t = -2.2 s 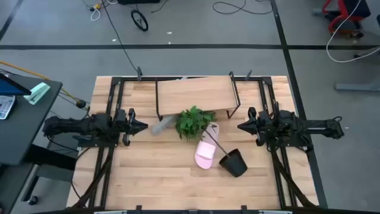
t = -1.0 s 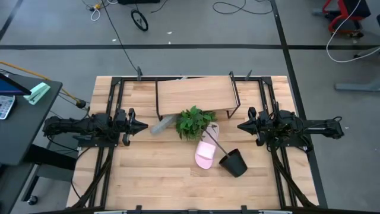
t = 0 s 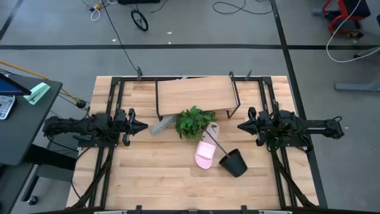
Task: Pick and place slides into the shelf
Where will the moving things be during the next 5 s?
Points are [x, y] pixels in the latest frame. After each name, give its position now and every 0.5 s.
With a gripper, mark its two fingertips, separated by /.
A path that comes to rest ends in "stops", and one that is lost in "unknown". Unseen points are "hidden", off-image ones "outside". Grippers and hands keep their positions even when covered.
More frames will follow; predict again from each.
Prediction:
robot's left gripper: [148, 126]/[148, 127] [148, 126]/[148, 127] [148, 126]/[148, 127] [148, 126]/[148, 127] [148, 127]/[148, 127] [148, 126]/[148, 126] [144, 119]/[144, 119] [127, 110]/[127, 110] [114, 103]/[114, 104] [117, 100]/[117, 100] [118, 102]/[118, 103]
robot's right gripper: [237, 127]/[237, 126] [237, 127]/[237, 126] [237, 127]/[237, 126] [237, 127]/[237, 126] [237, 125]/[237, 125] [235, 122]/[235, 122] [244, 116]/[244, 115] [258, 107]/[258, 107] [264, 106]/[264, 106] [250, 100]/[251, 100] [262, 91]/[262, 91]

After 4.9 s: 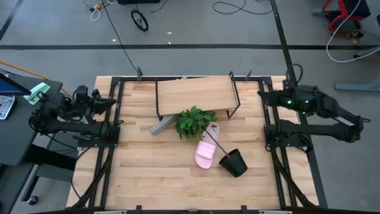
robot's left gripper: [118, 101]/[118, 102] [109, 100]/[109, 101] [105, 98]/[105, 99] stops
robot's right gripper: [257, 92]/[257, 92] [267, 96]/[270, 96] [262, 93]/[270, 93] [251, 92]/[258, 95] [244, 98]/[249, 102] [240, 101]/[245, 106] [238, 101]/[242, 106] [234, 101]/[238, 105] [232, 102]/[236, 105] [235, 103]/[236, 104] [244, 103]/[245, 103]

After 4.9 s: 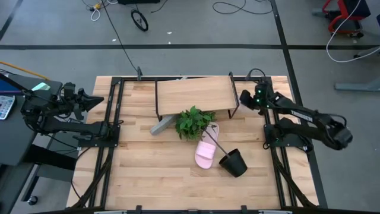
pink slide sandal: [223, 99] [241, 98] [264, 81] [278, 65] [272, 60] [250, 63] [229, 65] [218, 73] [210, 75] [207, 69] [204, 68]
robot's left gripper: [105, 99]/[105, 99] [105, 99]/[105, 99] [105, 99]/[105, 99] [106, 98]/[106, 98] [119, 96]/[119, 98] [122, 95]/[122, 97] [122, 94]/[122, 96] [122, 96]/[122, 97] [122, 97]/[122, 98] [132, 88]/[133, 92] [152, 86]/[154, 90]
robot's right gripper: [242, 102]/[242, 103] [258, 102]/[259, 102] [282, 86]/[283, 87] [295, 75]/[295, 75] [298, 63]/[299, 64] [279, 48]/[280, 48] [251, 75]/[252, 75] [235, 88]/[235, 88] [231, 87]/[231, 87] [226, 84]/[226, 85] [222, 85]/[223, 85]

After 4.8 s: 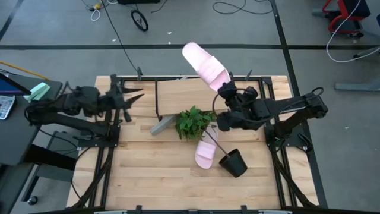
pink slide sandal: [207, 67] [201, 70] [195, 72] [190, 75] [183, 81] [184, 82] [195, 77] [205, 78] [214, 71] [216, 69] [214, 73]
robot's left gripper: [145, 89]/[146, 94] [160, 78]/[162, 82] [170, 80]/[171, 84] [166, 73]/[167, 76] [157, 63]/[159, 67] [154, 61]/[156, 64] [154, 61]/[156, 64] [155, 62]/[157, 65] stops
robot's right gripper: [225, 83]/[225, 84] [220, 89]/[221, 90] [218, 87]/[218, 88] [206, 95]/[206, 95] [197, 102]/[197, 102] [193, 103]/[193, 104] [205, 98]/[205, 99] [216, 97]/[216, 98] [220, 95]/[220, 95] [234, 83]/[234, 83] [226, 93]/[226, 93]

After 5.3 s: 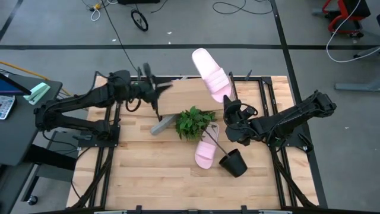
pink slide sandal: [212, 75] [209, 77] [209, 79] [208, 80] [207, 80] [204, 82] [204, 84] stops
robot's left gripper: [174, 82]/[175, 86] [193, 79]/[194, 86] [197, 76]/[197, 83] [194, 71]/[195, 77] [189, 67]/[191, 75] [188, 80]/[188, 91] [197, 85]/[198, 94] [200, 85]/[202, 94] [201, 91]/[202, 96] [202, 94]/[202, 94] [200, 91]/[200, 91]
robot's right gripper: [225, 95]/[225, 96] [223, 97]/[223, 98] [222, 101]/[222, 101] [222, 101]/[222, 102] [222, 100]/[222, 100] [220, 100]/[220, 101] [220, 101]/[220, 101] [220, 101]/[220, 101] [219, 101]/[219, 101] [219, 101]/[220, 102] [223, 107]/[223, 110]

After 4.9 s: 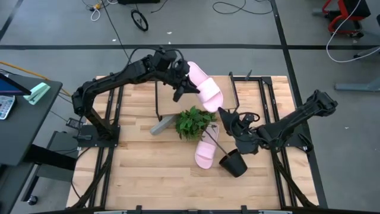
pink slide sandal: [204, 86] [205, 87] [215, 92] [223, 95] [224, 90] [224, 90] [225, 94] [225, 95] [225, 96] stops
robot's left gripper: [200, 92]/[200, 92] [202, 92]/[202, 92] [213, 97]/[213, 98] [216, 97]/[216, 98] [219, 89]/[219, 89] [218, 95]/[218, 95] [220, 100]/[220, 100] stops
robot's right gripper: [219, 107]/[220, 110] [236, 112]/[236, 113] [244, 111]/[244, 111] [249, 109]/[249, 109] [245, 107]/[245, 107] [246, 106]/[246, 106] [245, 107]/[245, 107] [249, 108]/[249, 108] [253, 117]/[253, 117] stops

